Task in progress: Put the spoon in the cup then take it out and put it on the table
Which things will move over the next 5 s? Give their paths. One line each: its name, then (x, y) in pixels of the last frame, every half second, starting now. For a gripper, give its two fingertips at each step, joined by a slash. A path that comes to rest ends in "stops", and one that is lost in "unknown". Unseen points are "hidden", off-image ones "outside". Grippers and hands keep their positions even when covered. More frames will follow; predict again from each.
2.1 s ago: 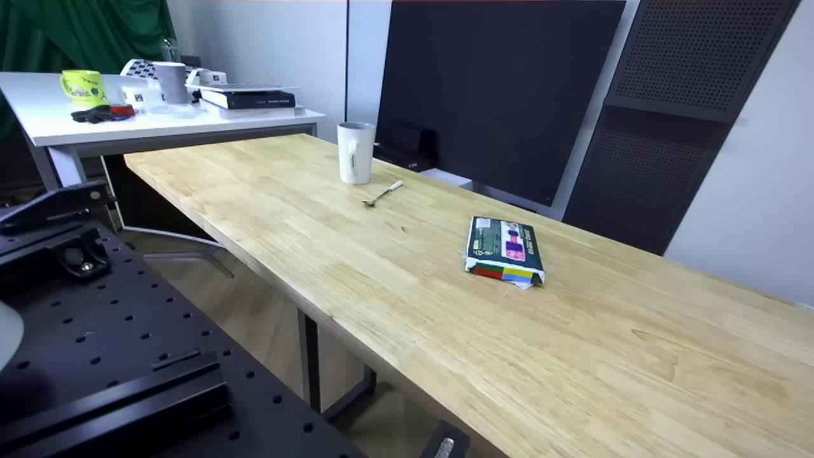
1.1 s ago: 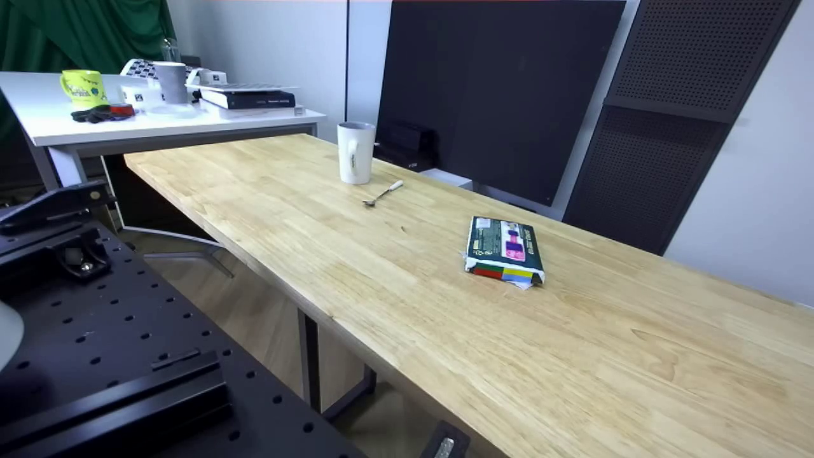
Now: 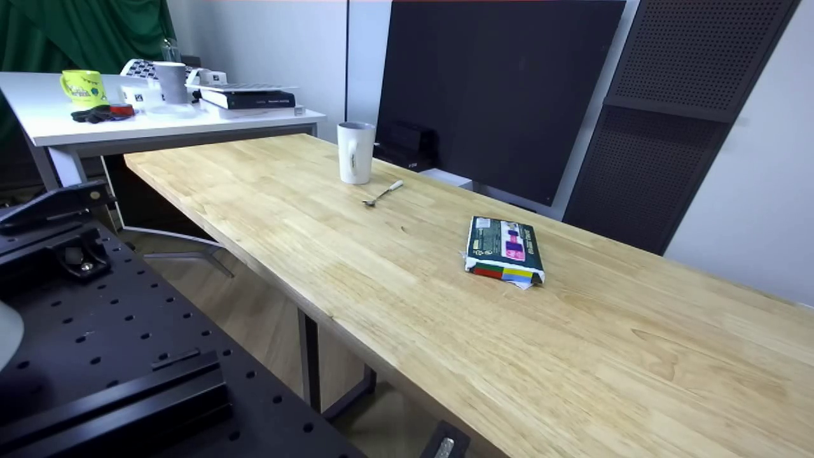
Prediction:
gripper: outside (440, 24)/(382, 20) (441, 32)/(383, 26) (462, 36)/(406, 32) (505, 56)/(455, 54) (484, 97)/(441, 92) (454, 118)/(416, 114) (446, 133)/(410, 127) (438, 146)/(403, 139) (429, 155)/(395, 148) (427, 159)/(393, 152)

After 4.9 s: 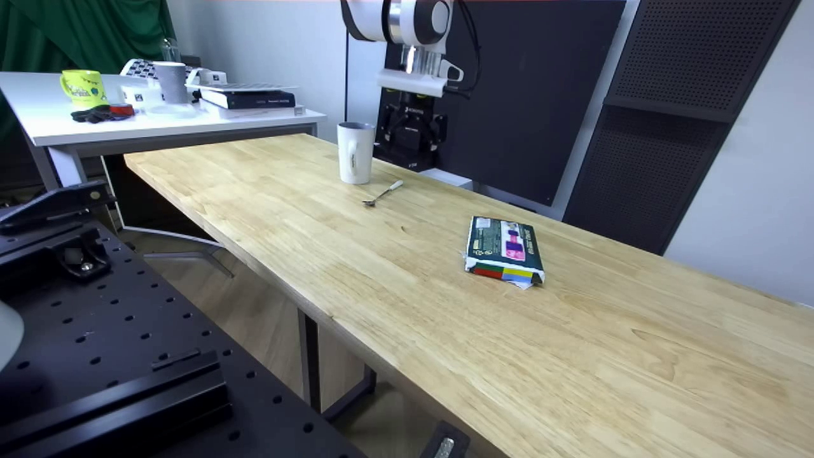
metal spoon with white handle: (384, 193) (384, 193) (384, 193) (384, 193) (384, 193) (384, 193) (390, 193) (417, 173) (433, 130) (430, 87) (406, 69)
gripper: (427, 159)/(393, 152) (427, 159)/(393, 152) (424, 168)/(390, 160) (418, 183)/(385, 174) (413, 190)/(385, 182) (407, 188)/(395, 184) (409, 187)/(403, 186) (432, 166)/(426, 165) (447, 119)/(441, 119) (443, 74)/(437, 74) (415, 50)/(409, 49)

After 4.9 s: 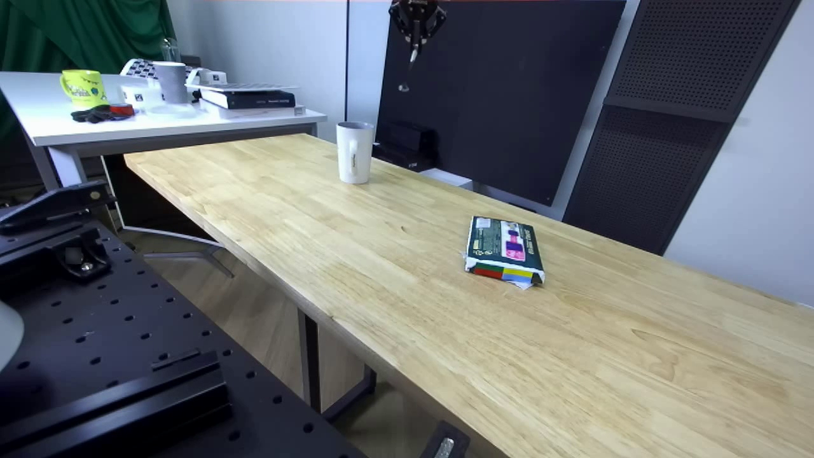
metal spoon with white handle: (410, 69) (382, 68) (375, 76) (370, 84) (366, 92) (366, 102) (363, 116) (359, 131) (357, 140) stops
gripper: (419, 51)/(413, 51) (392, 50)/(386, 48) (386, 60)/(380, 58) (383, 66)/(378, 64) (376, 72)/(370, 70) (376, 84)/(370, 82) (373, 94)/(367, 92) (376, 107)/(359, 101) (390, 106)/(355, 97) (396, 112)/(357, 108) (397, 108)/(359, 108)

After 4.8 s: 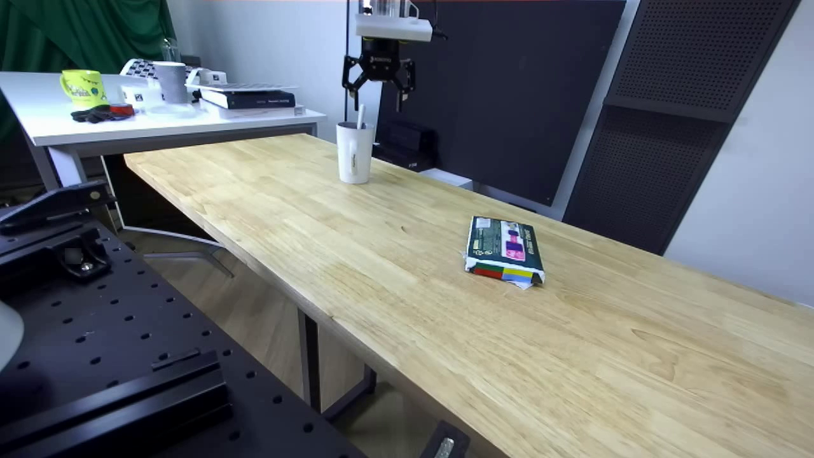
gripper: (397, 111)/(359, 110) (395, 110)/(358, 110) (388, 115)/(353, 115) (380, 119)/(354, 118) (375, 121)/(359, 121) (385, 113)/(353, 113) (391, 114)/(357, 114) (389, 116)/(360, 116) (386, 109)/(351, 108) (384, 110)/(348, 108) (377, 117)/(347, 114)

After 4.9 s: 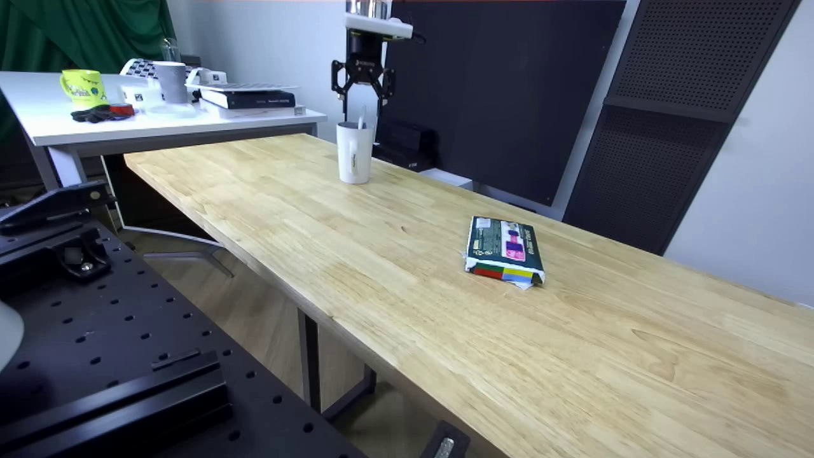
metal spoon with white handle: (357, 140) (356, 141) (356, 141) (355, 141) (355, 141) (355, 141) (356, 141) (370, 117) (385, 89) (401, 62) (406, 52)
gripper: (378, 116)/(347, 113) (367, 121)/(354, 119) (360, 120)/(360, 120) (369, 118)/(354, 117) (378, 115)/(346, 113) (379, 115)/(344, 114) (368, 121)/(351, 120) (360, 120)/(355, 120) (370, 108)/(365, 108) (408, 44)/(401, 42) (419, 34)/(413, 30)

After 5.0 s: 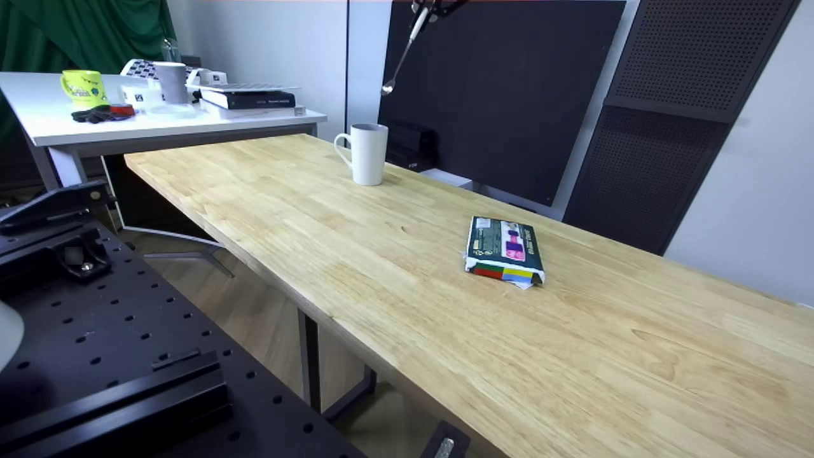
metal spoon with white handle: (406, 52) (360, 111) (327, 148) (311, 153) (311, 156) (321, 166) (316, 168) (310, 169) (300, 178) stops
gripper: (419, 34)/(413, 30) (381, 114)/(375, 109) (341, 140)/(336, 135) (325, 140)/(319, 137) (312, 142)/(306, 139) (318, 151)/(313, 150) (313, 153)/(308, 153) (299, 155)/(293, 154) (305, 157)/(289, 156) (326, 129)/(291, 124) (387, 74)/(348, 69)

